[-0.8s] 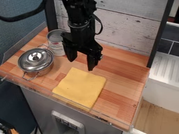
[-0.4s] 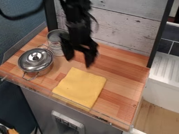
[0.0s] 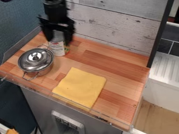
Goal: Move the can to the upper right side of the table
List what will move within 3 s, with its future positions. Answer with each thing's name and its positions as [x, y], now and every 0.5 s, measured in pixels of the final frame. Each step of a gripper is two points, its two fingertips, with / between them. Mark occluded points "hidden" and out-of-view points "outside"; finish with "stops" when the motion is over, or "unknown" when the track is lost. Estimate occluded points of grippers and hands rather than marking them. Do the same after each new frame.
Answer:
tin can: [58, 43] [60, 43] [61, 43] [62, 44] [81, 48] [105, 55] [126, 64]
black robot gripper: [49, 41]/[67, 46] [44, 39]/[61, 44] [39, 37]/[56, 42] [34, 36]/[50, 40] [51, 38]/[67, 43] [74, 42]/[90, 49] [93, 43]/[109, 51]

